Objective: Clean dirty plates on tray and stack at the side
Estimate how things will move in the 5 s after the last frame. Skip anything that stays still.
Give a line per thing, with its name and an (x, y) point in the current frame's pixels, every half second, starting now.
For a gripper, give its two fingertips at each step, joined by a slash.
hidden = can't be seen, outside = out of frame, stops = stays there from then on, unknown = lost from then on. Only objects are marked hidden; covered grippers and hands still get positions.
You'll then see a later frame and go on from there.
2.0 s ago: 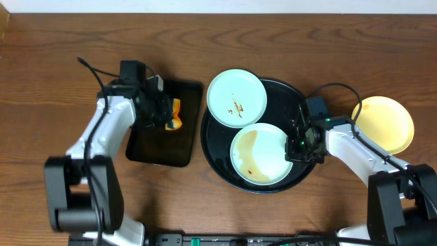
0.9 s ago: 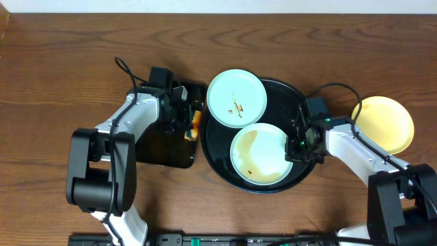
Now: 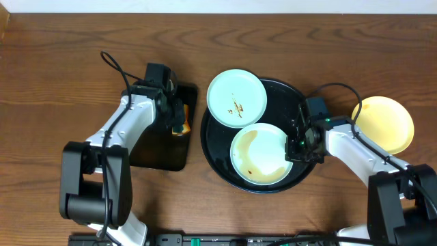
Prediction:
orange and green sponge: (181, 120) (179, 124) (178, 124) (178, 124) (178, 123) (179, 123) (181, 125) (181, 126) (186, 120) (184, 103) (172, 81)
pale green plate with brown liquid: (262, 154) (279, 141) (295, 125) (294, 127) (282, 140) (270, 152) (265, 157) stops
robot's left gripper: (168, 122)/(178, 120) (166, 132)/(178, 129) (164, 130)/(179, 127) (165, 125)/(180, 121) (165, 125)/(182, 121) (167, 125)/(182, 121) (177, 128)/(184, 127) (178, 130)/(179, 130) (182, 125)/(183, 124) (178, 107)/(179, 106) (167, 91)/(168, 91)
robot's right gripper: (291, 157)/(291, 157) (308, 138)/(308, 138) (332, 115)/(332, 115) (322, 106)/(322, 106) (314, 133)/(314, 133) (301, 152)/(301, 152) (297, 160)/(297, 160) stops

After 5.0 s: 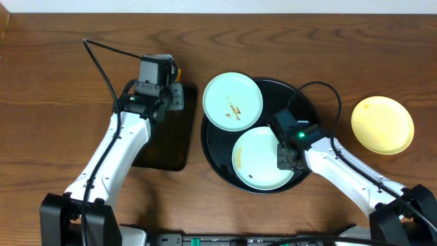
orange and green sponge: (172, 81) (170, 86) (173, 109) (180, 119) (224, 128) (247, 146) (254, 158) (255, 162) (256, 165) (254, 165) (245, 151)
robot's left gripper: (167, 91)/(168, 91) (164, 93)/(165, 93) (166, 120)/(168, 120) (175, 124)/(177, 124) (222, 131)/(223, 131) (241, 148)/(243, 149) (251, 162)/(252, 162) (252, 166)/(253, 166) (254, 167)/(255, 168) (249, 170)/(250, 171) (229, 150)/(231, 150)
robot's right gripper: (296, 160)/(296, 160) (296, 160)/(296, 160) (295, 160)/(295, 160) (295, 160)/(295, 160) (295, 161)/(295, 161) (283, 157)/(292, 159) (290, 149)/(295, 150) (287, 155)/(292, 156) (290, 159)/(290, 159) stops

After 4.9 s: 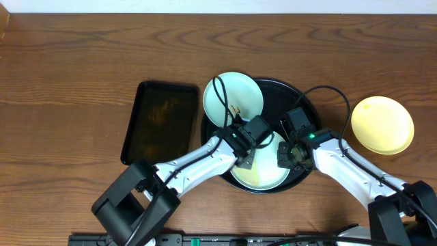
orange and green sponge: (246, 151) (243, 150) (242, 148) (242, 149) (242, 150) (241, 151) (241, 150) (231, 140) (197, 127) (170, 122) (172, 125)
robot's left gripper: (233, 153)/(234, 153) (226, 138)/(228, 139) (209, 126)/(218, 126) (232, 145)/(244, 148) (234, 149)/(247, 153) (237, 149)/(246, 152) (237, 149)/(238, 150) (223, 138)/(225, 139) (192, 125)/(194, 125) (158, 119)/(159, 119) (169, 129)/(170, 129)

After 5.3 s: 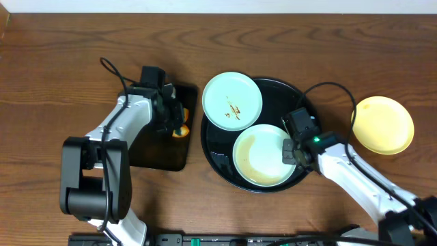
orange and green sponge: (180, 123) (187, 117) (192, 113) (184, 122) (180, 126) (181, 124) (184, 120) (187, 117) (187, 117) (183, 118) (178, 118)
pale green plate with brown liquid: (264, 155) (265, 154) (266, 154) (266, 154) (268, 148) (285, 130) (299, 115) (292, 111) (291, 107) (314, 121) (331, 138)
robot's left gripper: (178, 125)/(180, 124) (190, 112)/(192, 111) (189, 114)/(192, 113) (178, 128)/(181, 128) (176, 128)/(179, 128) (176, 128)/(180, 127) (182, 119)/(185, 118) (183, 119)/(186, 118) (183, 119)/(187, 118) (181, 121)/(182, 121) (175, 119)/(176, 119)
robot's right gripper: (297, 152)/(297, 152) (316, 128)/(316, 128) (298, 138)/(304, 138) (295, 150)/(300, 151) (293, 146)/(293, 146) (317, 116)/(317, 116) (328, 100)/(328, 100) (312, 95)/(312, 95) (307, 94)/(307, 94) (344, 102)/(344, 102) (390, 111)/(390, 111)

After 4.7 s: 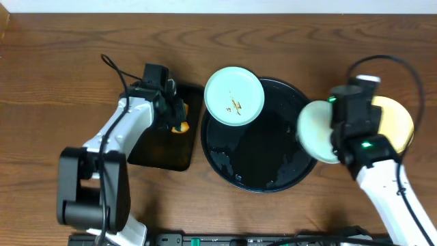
pale green plate with brown liquid: (328, 132) (333, 143) (333, 143) (333, 143) (334, 150) (327, 140) (331, 127) (351, 116) (354, 121) stops
robot's right gripper: (365, 105)/(365, 105) (362, 118)/(372, 121) (352, 147)/(366, 156) (351, 170)/(364, 182) (345, 175)/(348, 178) (347, 163)/(347, 163) (359, 139)/(359, 139) (395, 126)/(395, 126) (414, 136)/(416, 138) (376, 146)/(387, 159) (375, 150)/(375, 150)

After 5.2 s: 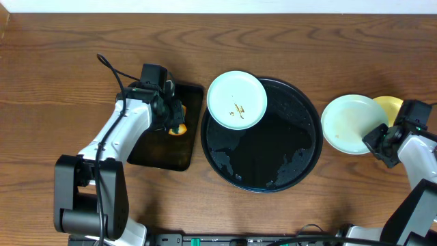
pale green plate with brown liquid: (354, 124) (372, 118) (395, 119) (393, 125) stops
pale green plate with sauce streaks: (237, 100) (237, 100) (237, 100) (237, 100) (237, 100) (237, 100) (237, 100) (237, 106) (243, 120) (252, 125) (258, 124)
yellow plate: (384, 125) (387, 125) (391, 126) stops
robot's right gripper: (376, 147)/(376, 147) (402, 131)/(402, 131) (427, 139)/(428, 142) (406, 124)/(413, 135) (322, 109)/(334, 112) (279, 101)/(295, 99) (266, 80)/(285, 77) (261, 100)/(266, 99) (273, 122)/(273, 122) (284, 127)/(284, 127) (284, 117)/(291, 117)

